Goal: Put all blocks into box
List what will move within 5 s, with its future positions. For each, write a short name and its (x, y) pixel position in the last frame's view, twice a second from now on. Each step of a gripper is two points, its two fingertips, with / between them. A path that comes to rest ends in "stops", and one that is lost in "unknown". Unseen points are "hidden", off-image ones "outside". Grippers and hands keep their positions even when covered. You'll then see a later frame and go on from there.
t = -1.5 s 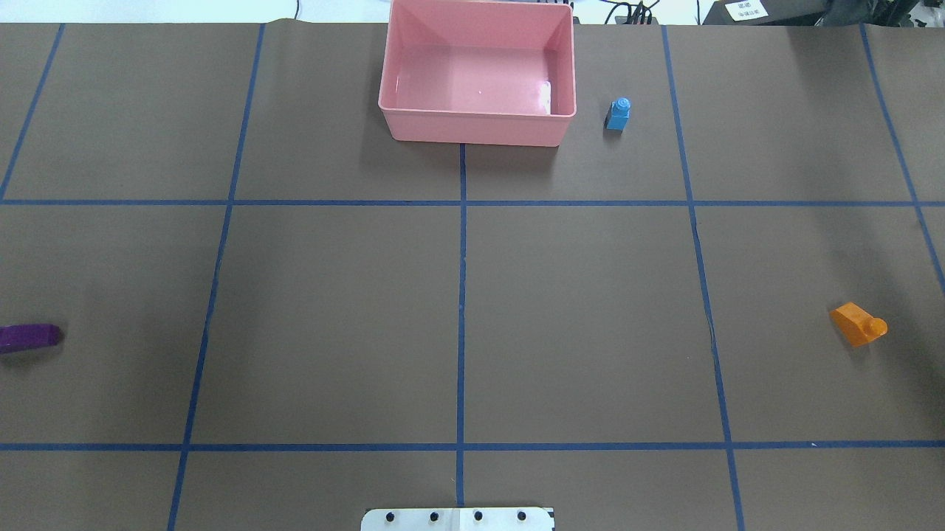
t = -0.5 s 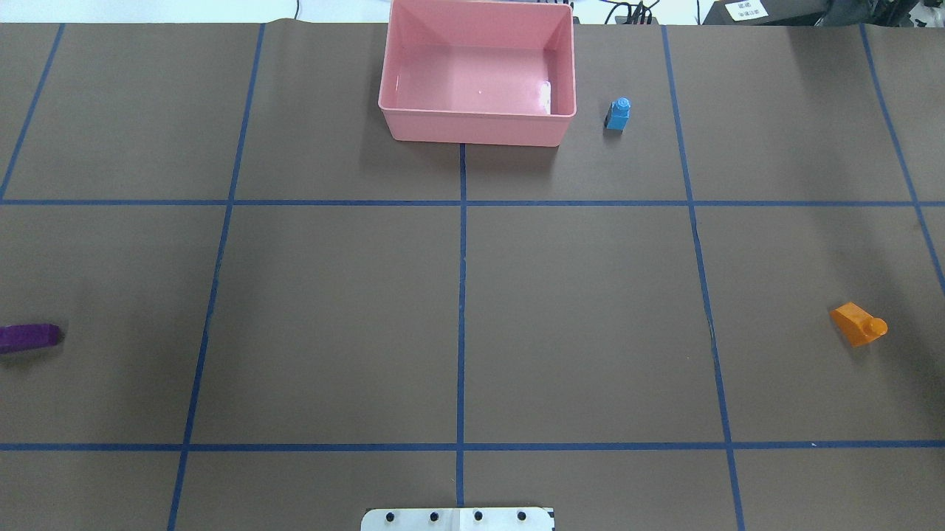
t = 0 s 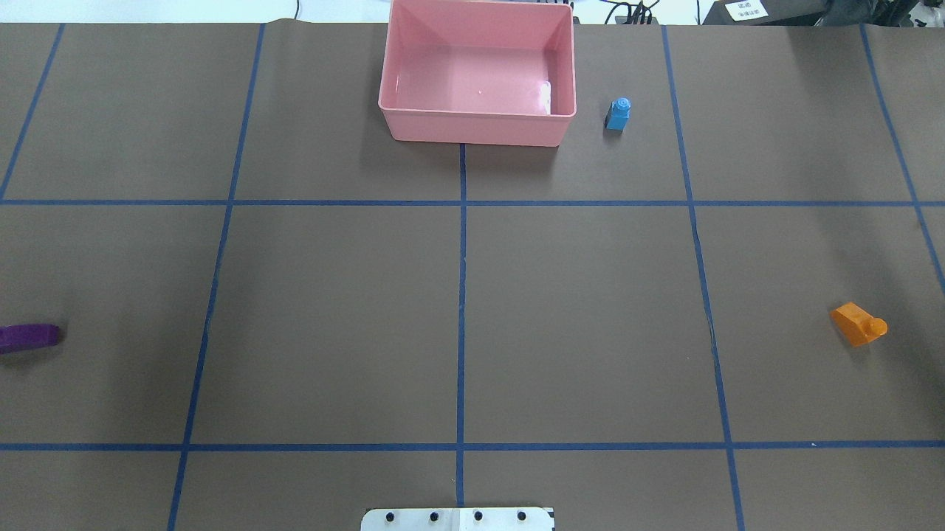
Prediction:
green block: hidden hidden hidden hidden hidden hidden hidden hidden hidden (904, 205) (828, 166)
robot's left gripper: outside outside outside outside outside outside outside outside outside outside/(20, 267) (78, 322)/(108, 358)
robot's right gripper: outside outside outside outside outside outside outside outside outside (915, 228)/(932, 232) (820, 166)/(838, 169)

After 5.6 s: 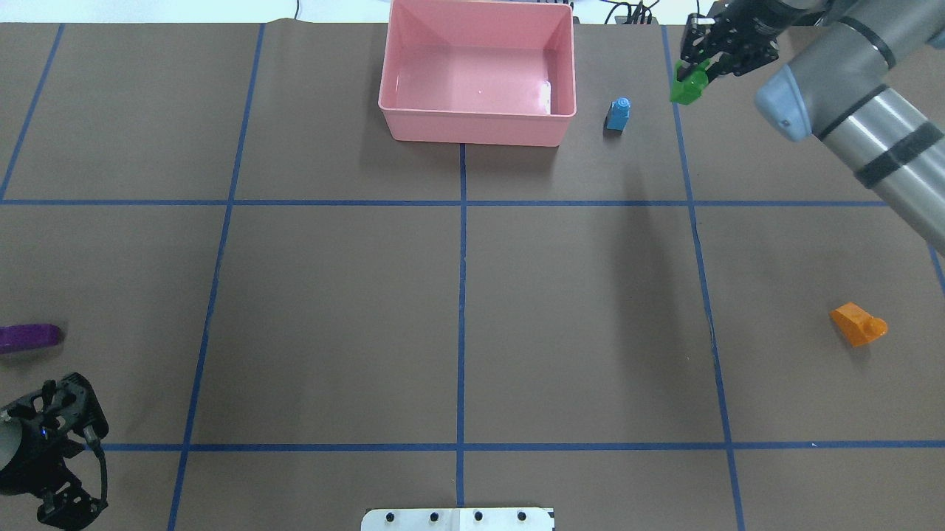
green block: (690, 83) (594, 30) (528, 48) (498, 97) (492, 99) (487, 101) stops
long blue block: hidden hidden hidden hidden hidden hidden (374, 101) (427, 40) (432, 69) (411, 66) (411, 66)
robot's left gripper: (83, 453)/(103, 505) (60, 522)/outside outside outside (112, 444)/(123, 457) (240, 237)/(255, 245) (367, 78)/(385, 81) (423, 17)/(440, 18) (418, 2)/(448, 3) outside/(446, 0) (300, 49)/(354, 60)
robot's right gripper: (674, 75)/(694, 81) (580, 19)/(600, 26) (515, 45)/(534, 52) (488, 61)/(515, 72) (483, 28)/(534, 51) (594, 24)/(644, 44) (697, 75)/(745, 91) (776, 157)/(822, 167) (800, 252)/(846, 252) (825, 304)/(867, 291) (852, 331)/(890, 318)

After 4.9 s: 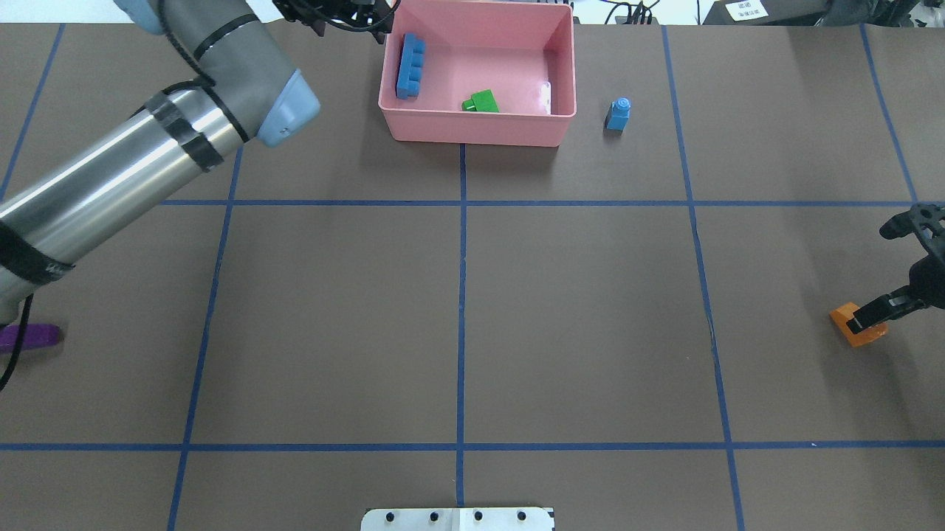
orange block: (858, 324) (858, 326) (807, 267) (723, 175) (630, 101) (546, 41) (527, 89) (524, 100) stops
purple block: (28, 338) (28, 338) (28, 338) (28, 338) (28, 338) (28, 338) (28, 338) (31, 328) (89, 266) (189, 164) (312, 69)
robot's left gripper: (327, 36)/(381, 44) (187, 122)/(231, 153) (56, 207)/(75, 258) outside outside outside outside/(4, 359) (12, 326)/(15, 347) (71, 279)/(80, 295) (184, 150)/(203, 158) (325, 42)/(346, 42)
robot's right gripper: (849, 328)/(890, 313) (855, 336)/(870, 331) (817, 305)/(833, 303) (698, 150)/(718, 154) (584, 42)/(604, 50) (533, 42)/(552, 50) (514, 59)/(536, 67) (518, 20)/(569, 40) (601, 32)/(655, 44) (647, 65)/(699, 72) (628, 95)/(678, 102)

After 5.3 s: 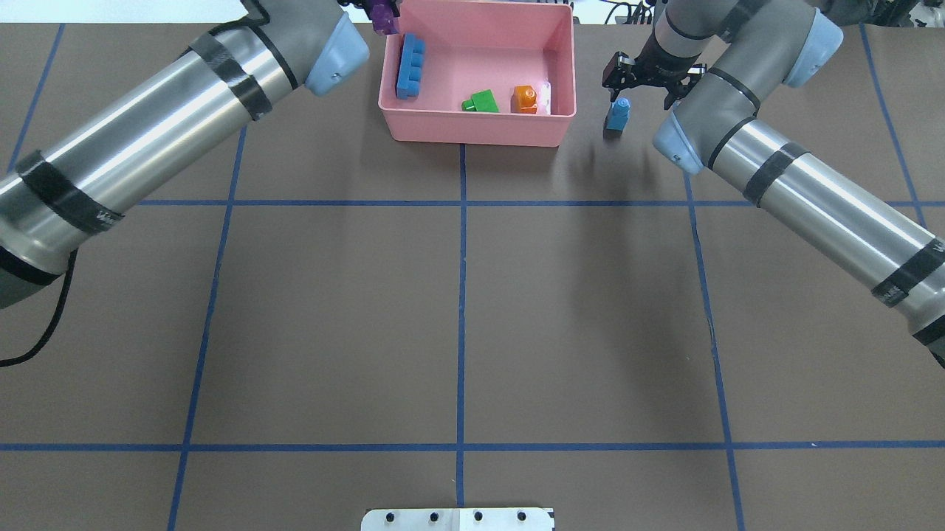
purple block: (382, 15) (424, 33) (448, 59) (459, 81) stops
small blue block: (617, 114) (617, 114) (619, 108) (613, 82) (572, 41) (503, 98) (511, 100) stops
robot's left gripper: (378, 19)/(400, 16) (423, 41)/(443, 39) outside outside (146, 17)/(202, 32) outside outside outside outside outside outside
robot's right gripper: (613, 99)/(662, 106) (596, 103)/(643, 111) (601, 112)/(637, 118) (612, 78)/(630, 82) (552, 39)/(570, 45) (502, 53)/(536, 67) (616, 68)/(672, 86) (858, 131)/(930, 132) outside outside outside

